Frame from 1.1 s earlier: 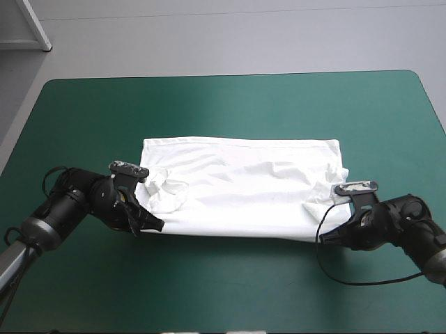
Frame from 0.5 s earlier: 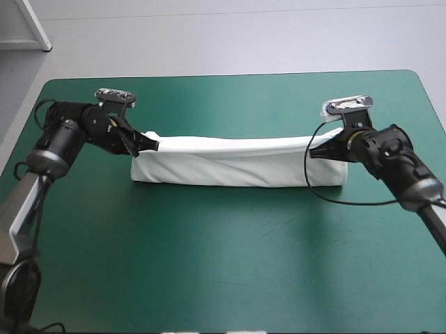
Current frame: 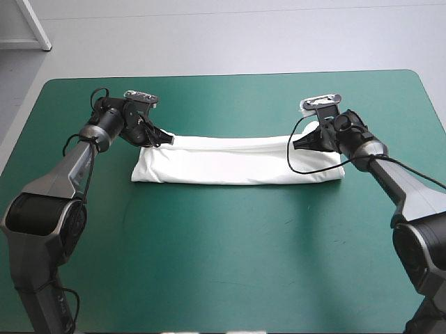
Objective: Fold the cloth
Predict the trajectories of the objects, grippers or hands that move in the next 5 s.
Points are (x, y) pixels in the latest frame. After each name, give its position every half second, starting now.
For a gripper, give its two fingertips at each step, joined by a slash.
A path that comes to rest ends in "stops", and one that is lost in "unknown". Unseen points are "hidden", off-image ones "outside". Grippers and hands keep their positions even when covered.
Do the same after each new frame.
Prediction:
white cloth: (238, 160) (238, 159) (239, 159) (240, 159) (239, 158) (231, 152) (212, 149) (205, 146) (193, 145) (182, 157) (173, 168)
left gripper: (174, 138)/(171, 143) (169, 130)/(155, 139) (202, 146)/(193, 153) (235, 161)/(232, 166) (245, 164)/(242, 169) (245, 164)/(243, 169) (242, 161)/(239, 166) (218, 148)/(214, 154) (164, 164)/(160, 171) (113, 192)/(111, 200) (100, 196)/(98, 205)
right gripper: (293, 143)/(295, 148) (295, 130)/(304, 141) (307, 139)/(314, 151) (320, 148)/(324, 161) (310, 143)/(317, 156) (293, 124)/(299, 133) (255, 115)/(259, 122) (240, 111)/(244, 119) (191, 122)/(194, 129) (165, 145)/(171, 151) (197, 137)/(211, 143)

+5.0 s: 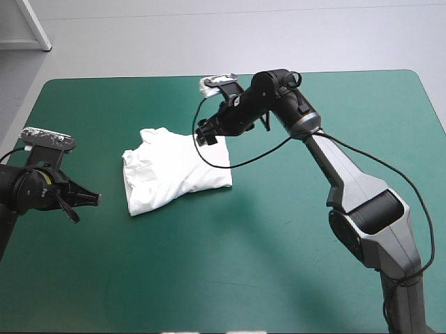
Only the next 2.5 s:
white cloth: (173, 168) (175, 167) (178, 167) (205, 160) (295, 139) (339, 134)
right gripper: (197, 137)/(211, 143) (200, 142)/(215, 149) (204, 147)/(219, 156) (228, 142)/(246, 154) (313, 116)/(335, 133) (362, 115)/(384, 136)

